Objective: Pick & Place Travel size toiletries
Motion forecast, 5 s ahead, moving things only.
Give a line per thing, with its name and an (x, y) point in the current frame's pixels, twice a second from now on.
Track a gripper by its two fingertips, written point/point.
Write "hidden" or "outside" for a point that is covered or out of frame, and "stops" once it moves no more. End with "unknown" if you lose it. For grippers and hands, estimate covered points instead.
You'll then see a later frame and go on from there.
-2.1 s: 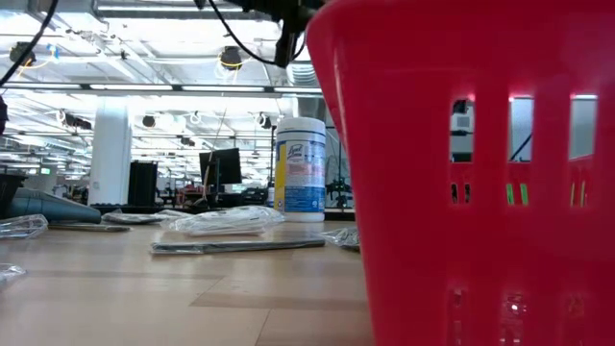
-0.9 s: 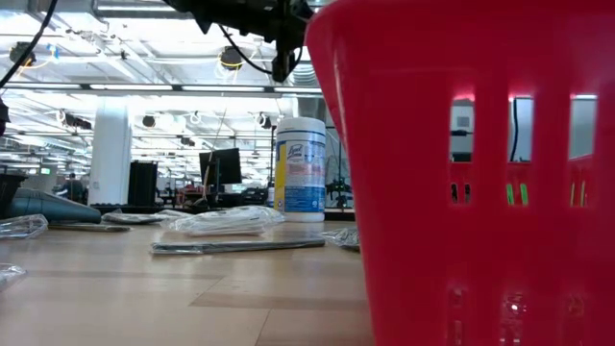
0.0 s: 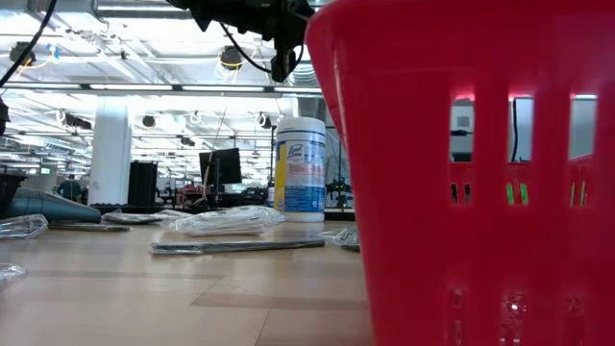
green plastic basket: (546, 200) (546, 197) (546, 184) (546, 190) (546, 189) (546, 198) stops
robot's left gripper: (339, 32)/(339, 32) (339, 31)/(339, 31) (339, 31)/(339, 31) (339, 31)/(339, 31) (339, 31)/(339, 31) (339, 31)/(339, 31) (339, 31)/(339, 31) (337, 21)/(337, 21) (333, 11)/(333, 11) stops
robot's right gripper: (431, 220)/(431, 220) (434, 222)/(434, 222) (439, 224)/(439, 224) (438, 223)/(438, 223) (435, 224)/(435, 224) (449, 229)/(449, 229) (437, 230)/(437, 230) (437, 230)/(437, 230) (440, 238)/(440, 238) (360, 180)/(360, 180) (390, 230)/(390, 230)

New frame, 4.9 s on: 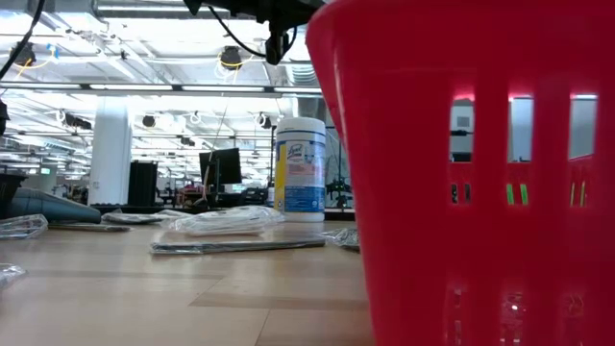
red plastic basket: (490, 175) (490, 175) (490, 175) (490, 175) (490, 175) (490, 175) (490, 175) (482, 175) (475, 175) stops
green plastic basket: (546, 200) (546, 200) (546, 200) (546, 200) (546, 200) (546, 200) (591, 200) hidden hidden hidden hidden
robot's left gripper: (334, 11)/(334, 11) (334, 11)/(334, 11) (335, 5)/(335, 4) outside outside outside outside outside outside stops
robot's right gripper: (388, 228)/(388, 228) (373, 235)/(373, 235) (410, 170)/(410, 170) (544, 154)/(541, 157) (579, 198)/(542, 210) outside/(601, 243) outside outside outside outside outside

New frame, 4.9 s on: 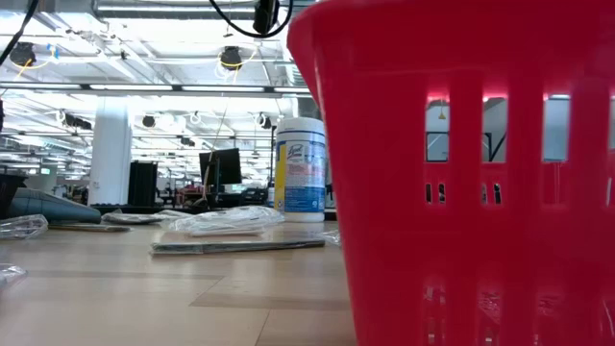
red plastic basket: (475, 175) (475, 175) (475, 175) (475, 175) (475, 175) (475, 175) (491, 178) (517, 190) (523, 203) (534, 208) (547, 210)
robot's right gripper: outside outside (512, 73)/(509, 76) (454, 104)/(454, 105) (458, 175)/(458, 175) (596, 186)/(596, 186) outside outside outside outside outside

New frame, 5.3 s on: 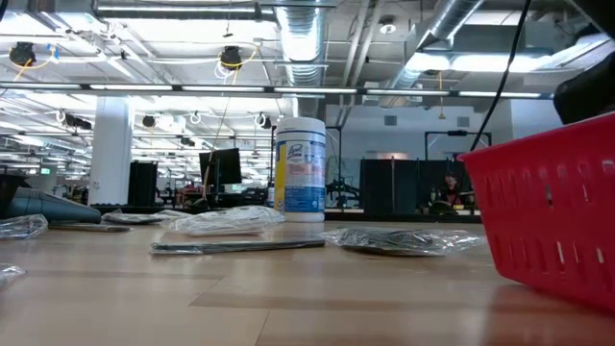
robot's left gripper: outside outside outside outside outside outside (294, 29)/(294, 28) (312, 142)/(313, 142) (331, 188)/(331, 188) (319, 227)/(319, 227) (344, 222)/(344, 222)
robot's right gripper: outside outside outside (567, 106)/(567, 106) (380, 8)/(380, 8) (363, 30)/(363, 30) (361, 62)/(361, 62) (389, 103)/(389, 103) (372, 115)/(372, 115) (387, 137)/(387, 137) (408, 143)/(408, 143)

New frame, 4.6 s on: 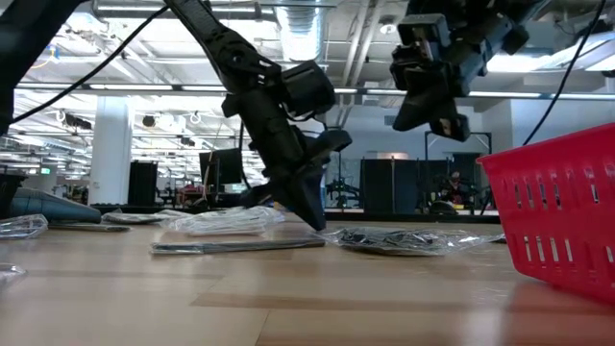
wrapped black comb: hidden hidden (384, 235) (384, 235) (384, 235) (379, 235) (373, 235) (332, 233) (325, 232) (327, 232) (331, 232)
robot's left gripper: (322, 229)/(322, 229) (349, 230)/(349, 230) (372, 233)/(372, 233) (383, 185)/(383, 185) (363, 214)/(363, 214) (372, 238)/(372, 238) (320, 245)/(320, 245) (287, 218)/(287, 218) (317, 195)/(317, 195) (330, 196)/(330, 196) (331, 217)/(331, 217)
robot's right gripper: (394, 139)/(394, 139) (408, 143)/(408, 143) (414, 145)/(414, 145) (413, 148)/(413, 148) (408, 154)/(408, 154) (407, 153)/(407, 153) (408, 153)/(408, 153) (399, 140)/(399, 140) (400, 138)/(400, 138) (378, 168)/(378, 168) (338, 114)/(338, 114)

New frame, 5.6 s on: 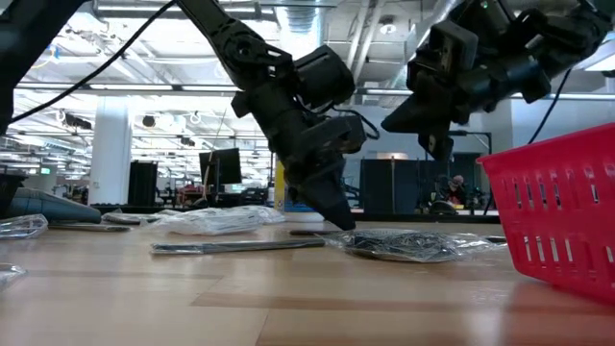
robot's left gripper: (344, 236)/(344, 236) (338, 181)/(338, 181) (293, 229)/(293, 229) (294, 223)/(294, 223) (287, 184)/(287, 184) (288, 208)/(288, 208) (292, 208)/(292, 208) (290, 209)/(290, 209) (294, 217)/(294, 217) (286, 224)/(286, 224) (285, 236)/(285, 236)
robot's right gripper: (381, 138)/(381, 138) (384, 156)/(384, 156) (386, 156)/(387, 174) (370, 185)/(374, 201) (364, 182)/(366, 193) (368, 187)/(367, 196) (366, 208)/(366, 215) (364, 219)/(366, 226) stops

